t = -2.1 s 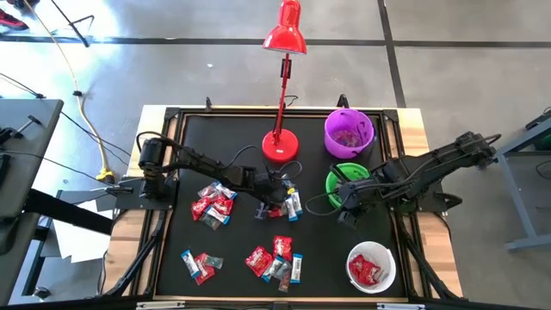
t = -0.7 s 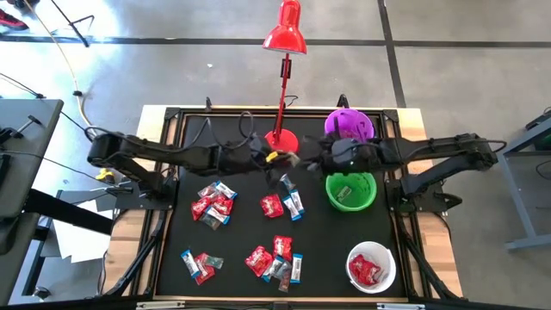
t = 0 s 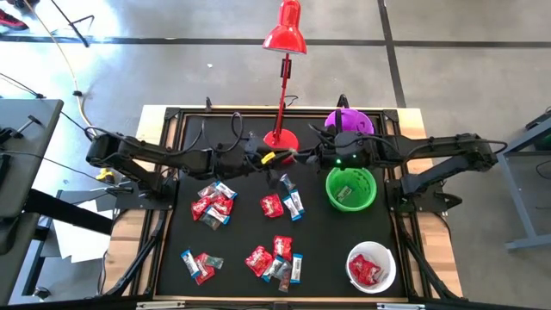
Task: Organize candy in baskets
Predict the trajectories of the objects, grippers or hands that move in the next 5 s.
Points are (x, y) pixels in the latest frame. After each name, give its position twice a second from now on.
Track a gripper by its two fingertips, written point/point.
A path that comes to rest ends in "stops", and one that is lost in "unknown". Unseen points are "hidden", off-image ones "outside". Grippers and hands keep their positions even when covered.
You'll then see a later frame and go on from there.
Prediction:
clear-wrapped gray candy: (292, 157) (294, 158) (295, 159) (294, 156) hidden hidden hidden hidden (351, 132) (348, 137) hidden
left gripper: (285, 154)/(286, 158) (288, 155)/(288, 158) (289, 155)/(289, 158) (282, 151)/(290, 161) (258, 128)/(271, 139) (225, 94)/(238, 101) (193, 60)/(206, 63) (184, 49)/(189, 50) (191, 54)/(183, 54) (206, 63)/(212, 71) (237, 90)/(238, 99)
right gripper: (294, 161)/(294, 152) (295, 158)/(294, 153) (296, 157)/(294, 153) (296, 155)/(294, 152) (306, 147)/(305, 144) (324, 135)/(322, 132) (341, 124)/(339, 120) (351, 122)/(347, 116) (355, 126)/(349, 117) (356, 131)/(348, 120) (346, 137)/(340, 125)

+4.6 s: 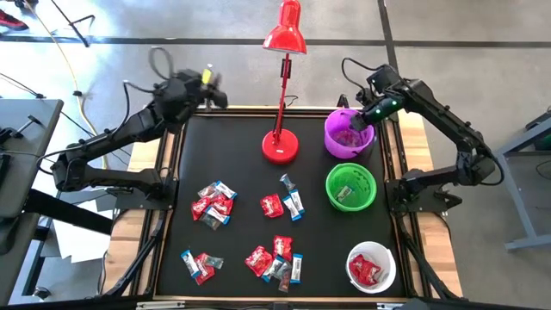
clear-wrapped gray candy: (288, 183) (288, 183) (288, 183) (288, 183) (288, 183) (288, 183) (288, 183) (288, 182) (293, 177) (300, 162) (293, 136)
left gripper: (210, 65)/(220, 75) (243, 96)/(243, 105) (269, 123)/(262, 132) (282, 142)/(274, 152) (292, 154)/(282, 168) (295, 161)/(284, 176) (294, 168)/(284, 181) (289, 176)/(286, 180) (293, 172)/(291, 175) (302, 156)/(299, 159) (294, 129)/(292, 133)
right gripper: (356, 132)/(348, 121) (344, 139)/(338, 126) (336, 153)/(331, 138) (334, 169)/(329, 153) (333, 170)/(329, 153) (333, 170)/(329, 153) (333, 170)/(329, 153) (332, 170)/(328, 153) (329, 168)/(325, 152) (320, 164)/(318, 148) (308, 150)/(309, 137)

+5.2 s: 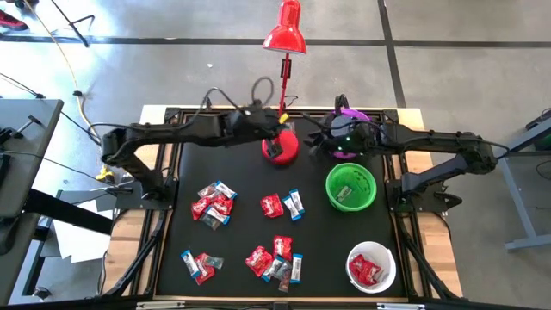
right gripper: (303, 143)/(304, 132) (294, 134)/(294, 125) (290, 133)/(292, 125) (294, 132)/(295, 126) (296, 131)/(296, 127) (294, 129)/(294, 125) (293, 128)/(293, 124) (293, 126)/(293, 123) (292, 126)/(292, 122) (292, 125)/(292, 122) (300, 124)/(300, 120)

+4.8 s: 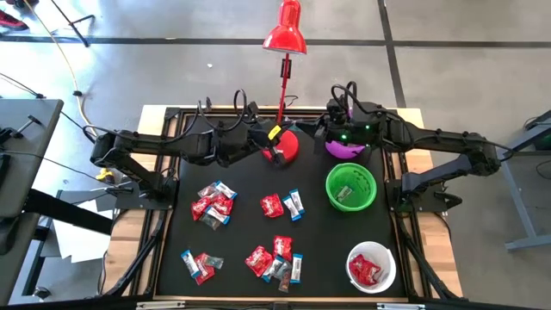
clear-wrapped gray candy: (289, 124) (311, 122) (334, 121) (348, 126) (349, 136) stops
red candy packet: (201, 207) (201, 207) (201, 207) (201, 207) (201, 207) (201, 207) (201, 207) hidden hidden hidden (214, 204)
left gripper: (281, 122)/(290, 129) (278, 123)/(281, 125) (275, 123)/(272, 121) (273, 133)/(265, 127) (265, 161)/(255, 154) (242, 191)/(232, 186) (219, 203)/(209, 197) (209, 209)/(201, 200) (203, 211)/(199, 202) (203, 208)/(200, 204) (207, 207)/(206, 203)
right gripper: (292, 125)/(292, 121) (313, 124)/(312, 119) (335, 122)/(332, 117) (348, 125)/(343, 117) (344, 140)/(337, 128) (337, 169)/(333, 153) (339, 186)/(337, 166) (338, 187)/(338, 166) (332, 189)/(333, 168) (322, 194)/(325, 175) (320, 194)/(324, 174)

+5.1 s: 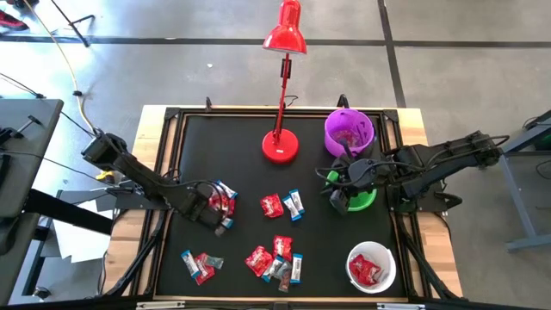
red candy packet: (214, 204) (236, 184) (258, 167) (273, 159) (276, 158) (277, 158) (277, 158) (281, 162) (294, 169) (332, 220) (362, 257)
left gripper: (211, 206)/(209, 202) (234, 188)/(232, 184) (257, 172)/(256, 169) (273, 164)/(271, 161) (276, 164)/(274, 160) (277, 164)/(275, 160) (276, 171)/(273, 160) (272, 176)/(267, 160) (263, 177)/(260, 158) (256, 178)/(252, 159) (254, 178)/(249, 160)
right gripper: (319, 194)/(324, 174) (301, 184)/(305, 172) (285, 174)/(289, 167) (278, 168)/(281, 158) (278, 162)/(278, 155) (278, 159)/(278, 155) (279, 158)/(279, 155) (285, 161)/(284, 157) (299, 168)/(298, 165) (335, 216)/(333, 213) (363, 253)/(360, 251)

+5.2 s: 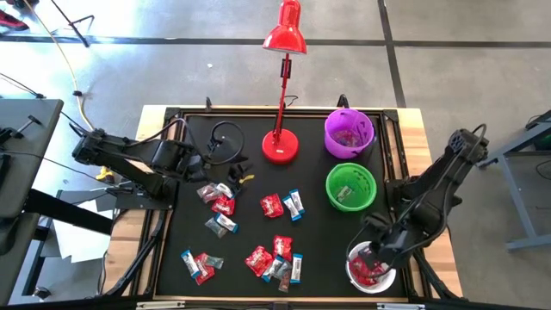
red candy packet: (211, 195) (211, 195) (211, 195) (211, 195) hidden hidden hidden hidden hidden (272, 163) (278, 161)
left gripper: (255, 177)/(250, 159) (252, 179)/(248, 164) (244, 184)/(237, 172) (235, 188)/(227, 179) (228, 191)/(222, 185) (221, 194)/(217, 190) (223, 193)/(222, 189) (241, 184)/(239, 180) (258, 175)/(257, 172) (271, 169)/(270, 165) (278, 166)/(277, 163)
right gripper: (368, 258)/(365, 256) (368, 260)/(362, 257) (369, 264)/(359, 256) (369, 266)/(355, 255) (365, 261)/(351, 249) (361, 256)/(348, 244) (350, 243)/(339, 231) (329, 218)/(321, 207) (308, 193)/(303, 184) (291, 174)/(289, 165) (281, 162)/(281, 152)

